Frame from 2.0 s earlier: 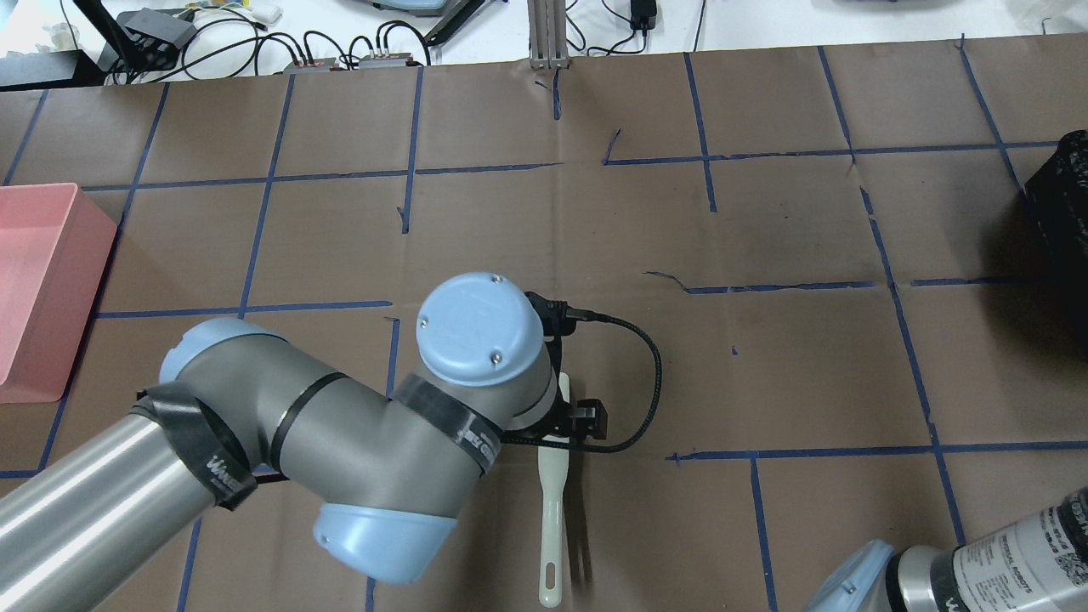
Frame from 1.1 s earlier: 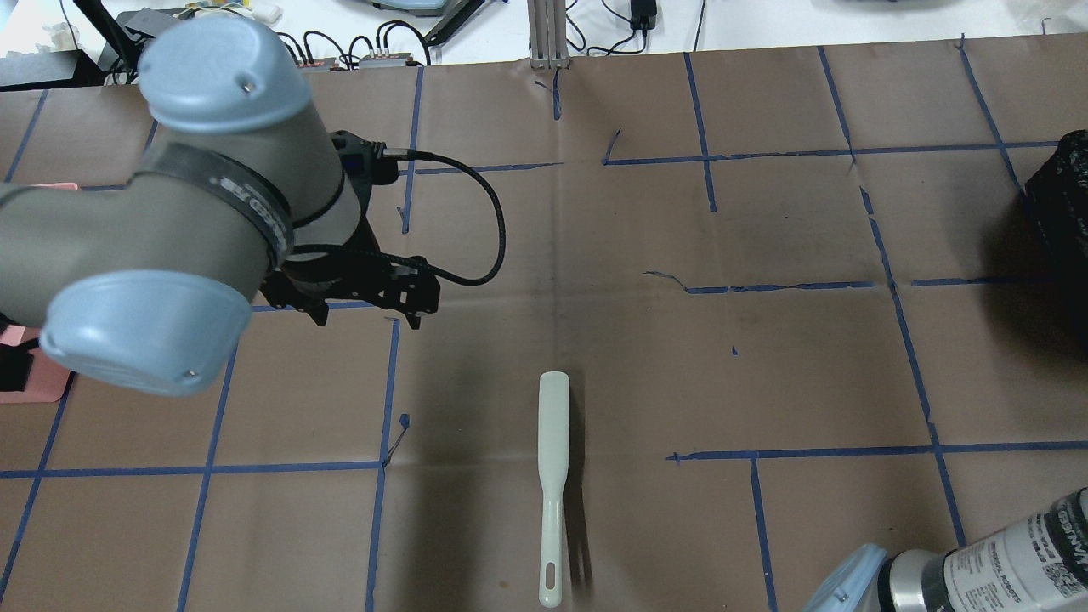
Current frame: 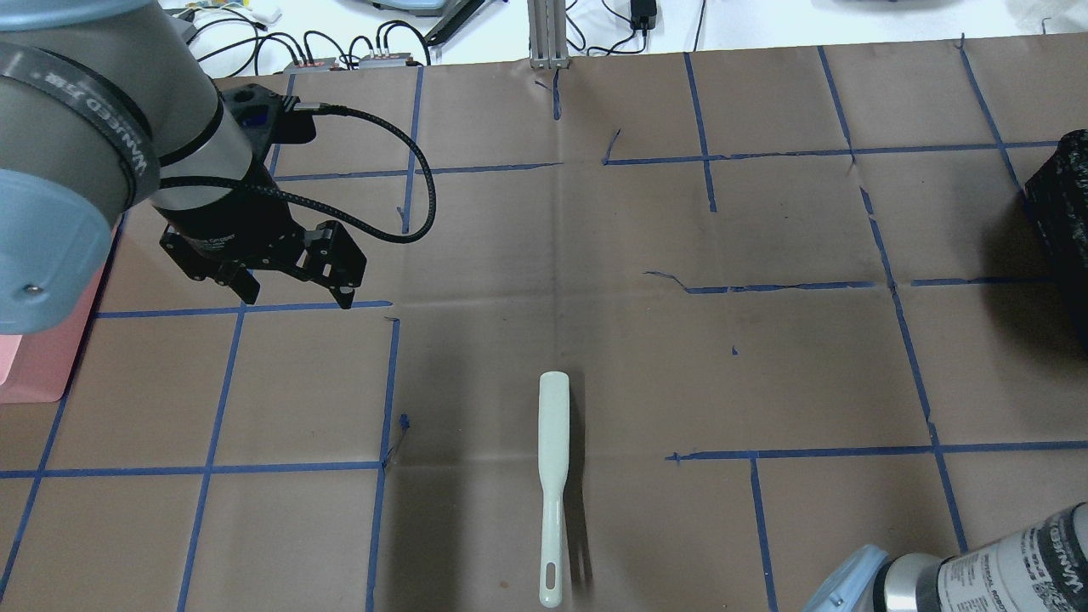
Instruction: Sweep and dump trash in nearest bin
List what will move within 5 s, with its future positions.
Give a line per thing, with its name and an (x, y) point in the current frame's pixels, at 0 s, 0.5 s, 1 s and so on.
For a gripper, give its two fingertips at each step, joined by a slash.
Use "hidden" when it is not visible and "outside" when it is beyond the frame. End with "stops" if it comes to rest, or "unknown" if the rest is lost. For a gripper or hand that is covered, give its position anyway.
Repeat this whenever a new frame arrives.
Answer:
pale green dustpan: hidden hidden hidden hidden hidden hidden hidden hidden (975, 51) (814, 70) (663, 123)
robot's left gripper: (259, 298)/(346, 302) (252, 317)/(338, 318) (234, 320)/(321, 318) (244, 314)/(328, 317) (246, 302)/(329, 306) (244, 294)/(328, 299) (251, 294)/(336, 304) (256, 296)/(342, 305) (256, 302)/(341, 310) (257, 306)/(342, 315) (259, 319)/(343, 328)
robot's right gripper: outside outside outside outside outside outside outside outside outside (891, 121)/(910, 100) (714, 180)/(736, 170)

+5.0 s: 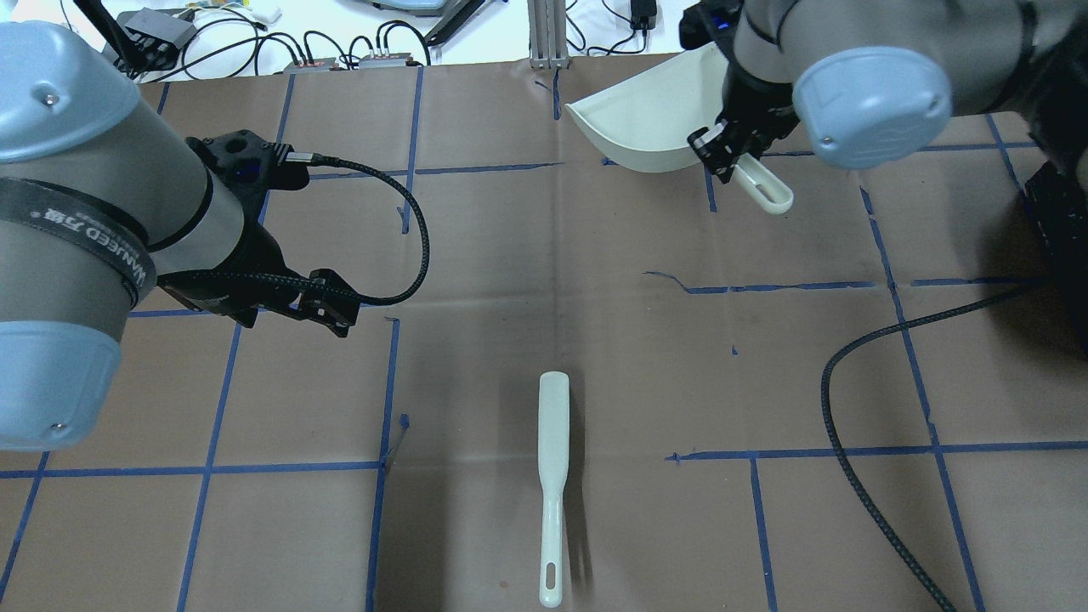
pale green dustpan: (672, 119) (587, 160) (561, 180) (544, 197) (539, 205) stops
robot's left gripper: (258, 319)/(343, 328) (258, 294)/(342, 302) (255, 266)/(340, 274) (258, 269)/(342, 277) stops
robot's right gripper: (727, 176)/(749, 165) (618, 209)/(641, 203) (548, 231)/(571, 228) (537, 251)/(558, 248) (538, 256)/(559, 253) (539, 249)/(560, 247) (524, 242)/(581, 236) (552, 217)/(620, 211) (622, 193)/(697, 184) (723, 178)/(804, 168) (755, 204)/(842, 196)

